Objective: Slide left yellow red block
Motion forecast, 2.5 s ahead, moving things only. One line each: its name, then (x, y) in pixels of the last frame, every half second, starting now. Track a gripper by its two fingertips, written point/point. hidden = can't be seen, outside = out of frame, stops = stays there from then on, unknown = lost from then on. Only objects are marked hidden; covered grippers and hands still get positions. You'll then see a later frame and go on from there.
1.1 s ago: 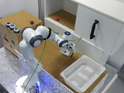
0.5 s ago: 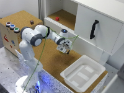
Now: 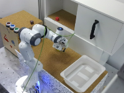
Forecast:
yellow block: (58, 49) (55, 47) stops
gripper: (61, 47)/(61, 47) (57, 45)/(57, 45) (56, 43)/(56, 43) (56, 40)/(55, 40) (58, 41)/(53, 39) (58, 41)/(52, 39)

